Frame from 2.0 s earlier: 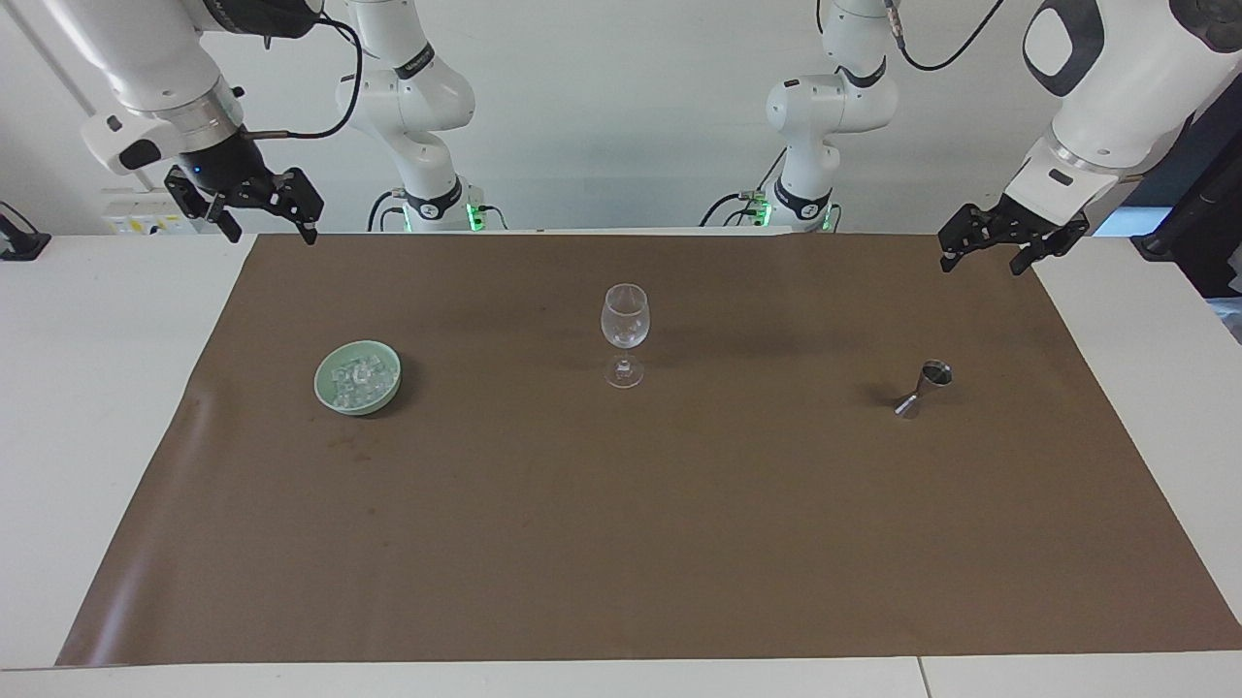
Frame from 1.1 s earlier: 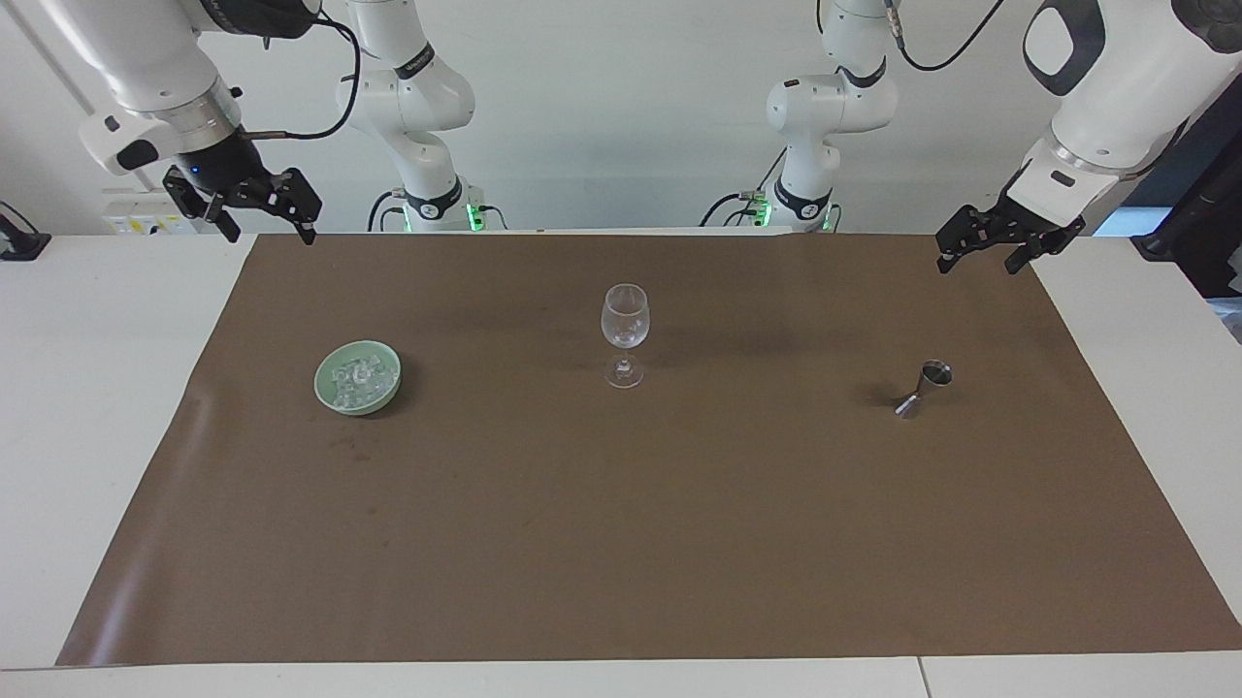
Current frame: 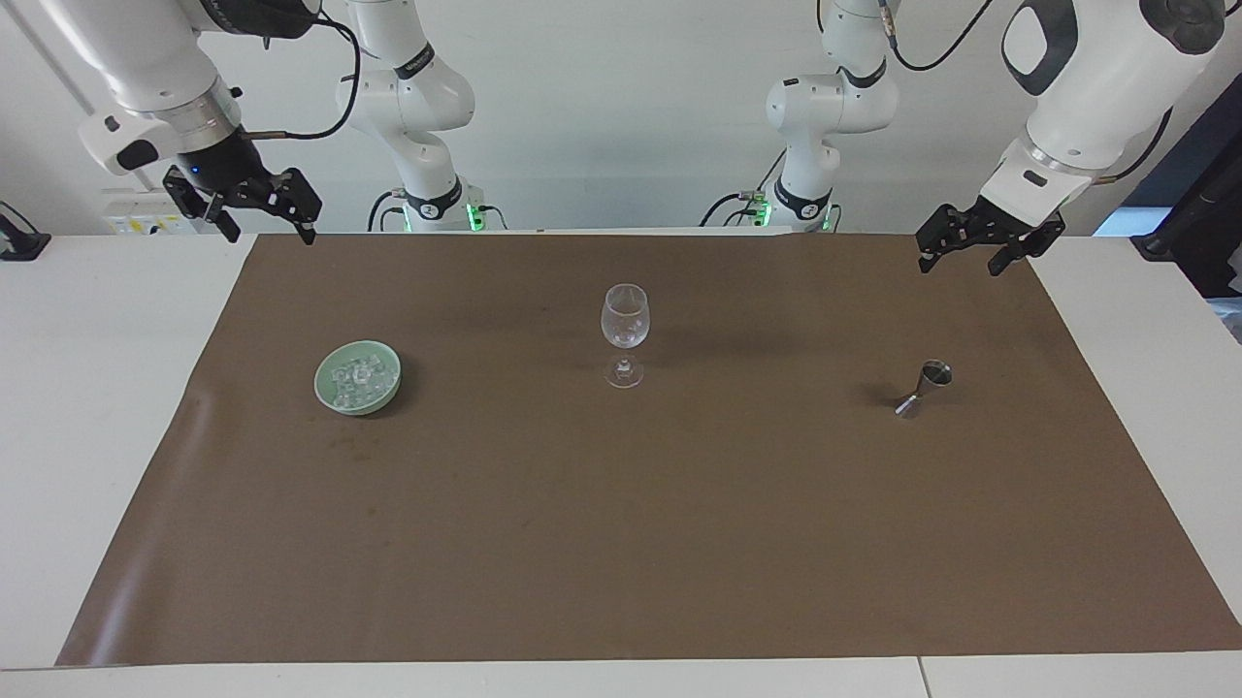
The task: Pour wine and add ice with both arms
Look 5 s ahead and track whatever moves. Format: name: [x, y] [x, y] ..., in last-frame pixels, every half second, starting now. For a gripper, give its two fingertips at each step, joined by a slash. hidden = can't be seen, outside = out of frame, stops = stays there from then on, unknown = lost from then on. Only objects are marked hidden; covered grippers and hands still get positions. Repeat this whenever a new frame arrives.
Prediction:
robot's left gripper: [928, 267]/[992, 269] [933, 268]/[992, 265] [983, 329]/[1007, 300] [1018, 392]/[1005, 345] [998, 419]/[975, 371] [969, 414]/[942, 369] [953, 412]/[921, 370] [936, 417]/[904, 378] [932, 414]/[906, 384] [923, 407]/[915, 398] [922, 382]/[914, 372]
robot's right gripper: [237, 237]/[308, 239] [237, 237]/[308, 239] [237, 237]/[308, 239] [237, 237]/[308, 239] [237, 237]/[308, 239] [237, 237]/[308, 239] [237, 237]/[308, 239] [250, 253]/[320, 253] [312, 321]/[371, 320] [320, 350]/[374, 350] [335, 369]/[373, 370]

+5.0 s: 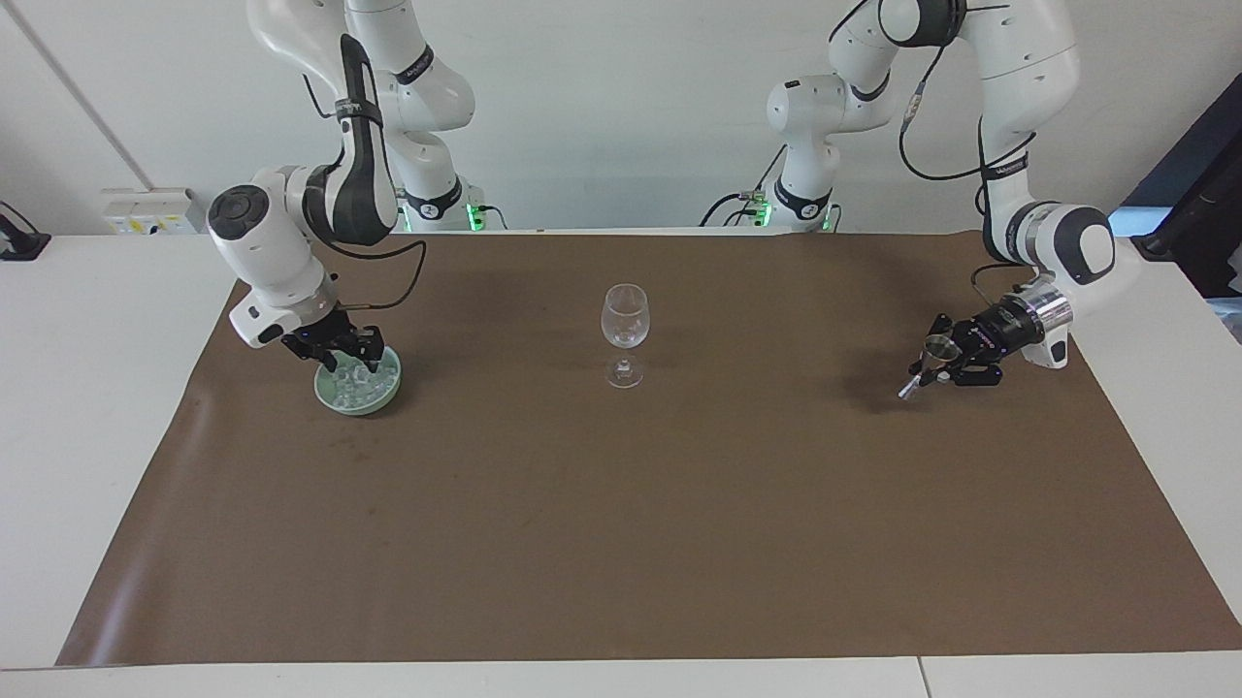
metal jigger: [926, 368] [865, 326] [791, 305] [719, 297] [685, 298] [678, 303] [673, 307] stops
clear ice cube: [361, 378] [361, 378] [361, 378] [361, 378] [361, 378] [361, 378] [361, 378] [360, 378] [353, 372] [374, 345] [382, 316]
robot's left gripper: [922, 382]/[914, 372] [866, 332]/[859, 322] [774, 317]/[770, 307] [691, 307]/[689, 297] [684, 309]/[682, 299] [674, 318]/[673, 308] stops
robot's right gripper: [335, 369]/[372, 370] [342, 371]/[375, 372] [345, 373]/[375, 374] [348, 372]/[375, 373] [347, 374]/[373, 375] [347, 375]/[373, 375] [350, 375]/[369, 375] [353, 375]/[365, 376] [345, 373]/[358, 374] [369, 345]/[382, 345] [375, 305]/[389, 304]

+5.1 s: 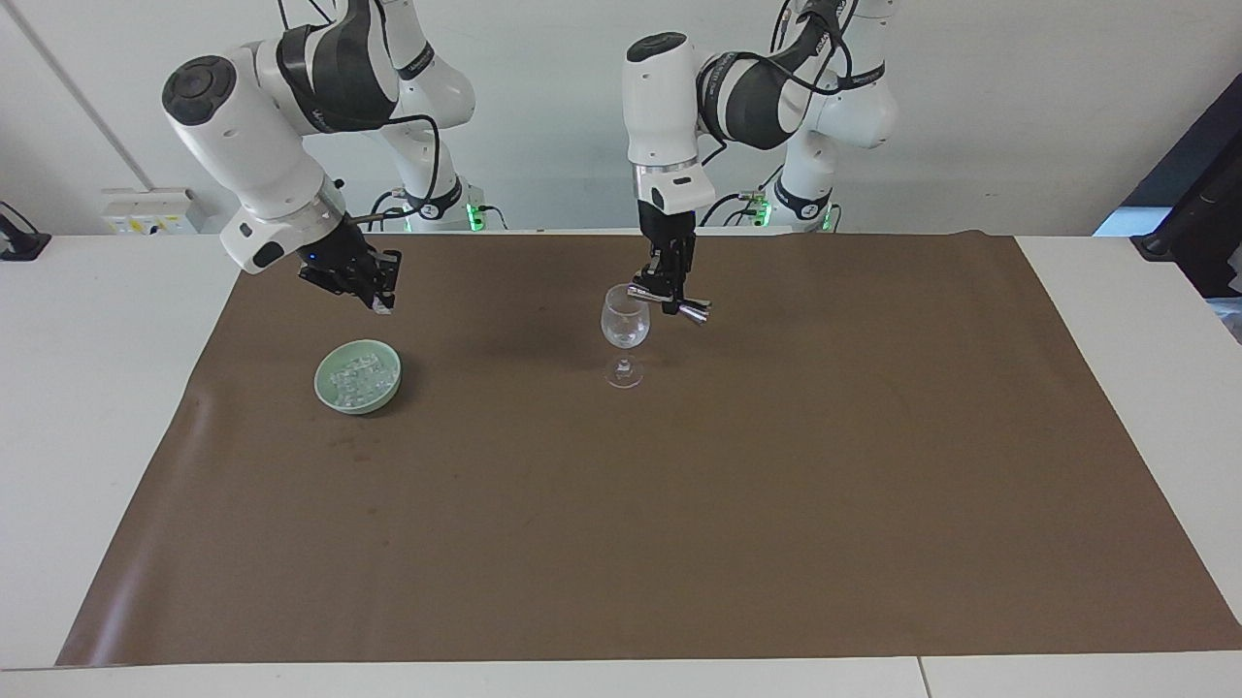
metal jigger: [668, 302] [684, 300] [766, 320] [855, 350] [905, 381] stops
clear ice cube: [382, 308] [410, 301] [541, 277] [619, 285] [627, 294] [626, 318] [625, 334] stops
robot's left gripper: [671, 313]/[676, 306] [684, 312]/[686, 304] [770, 338]/[769, 328] [857, 365]/[852, 355] [900, 397]/[894, 387] [918, 408]/[911, 397] [907, 400]/[900, 390] [925, 408]/[899, 371] [986, 401]/[953, 361] [1017, 383]/[1002, 348] [965, 342]/[994, 322]
robot's right gripper: [375, 304]/[389, 303] [404, 296]/[418, 296] [528, 269]/[543, 269] [624, 286]/[638, 287] [627, 290]/[640, 291] [620, 289]/[641, 291] [570, 288]/[626, 292] [414, 274]/[476, 279] [307, 258]/[368, 266] [211, 230]/[279, 232] [224, 230]/[292, 231]

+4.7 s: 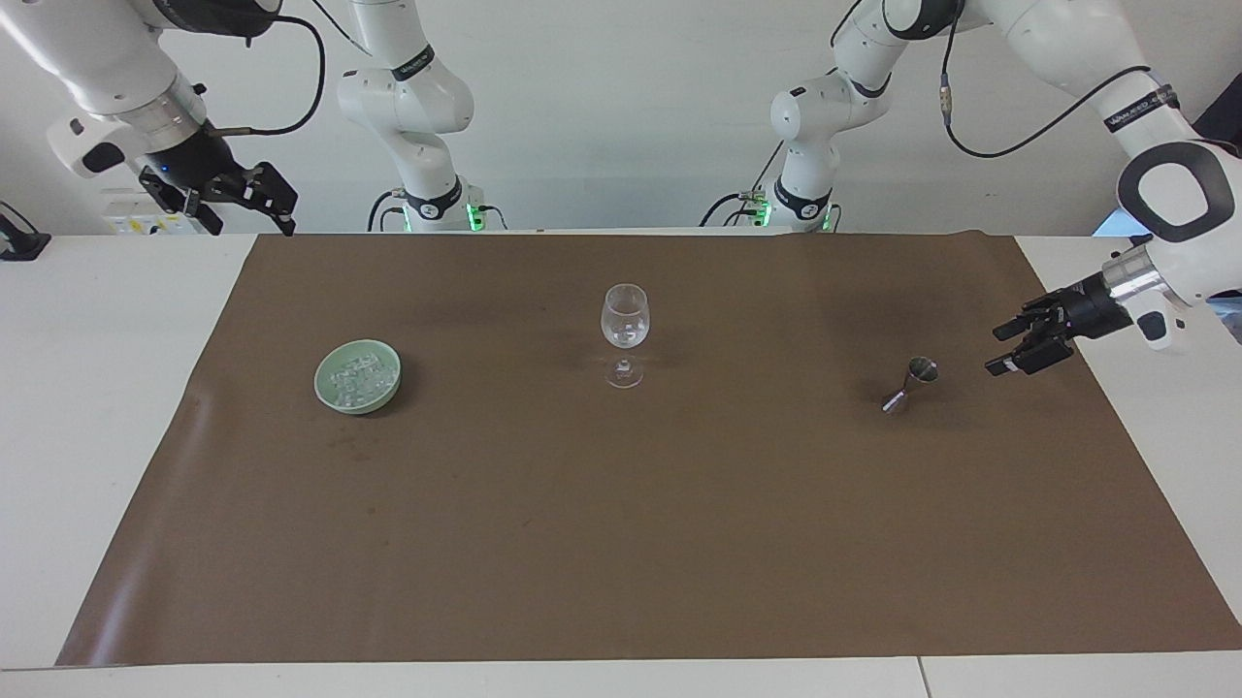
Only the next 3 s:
robot's left gripper: [992, 368]/[998, 336] [940, 325]/[986, 314] [929, 300]/[989, 300] [942, 281]/[1004, 283] stops

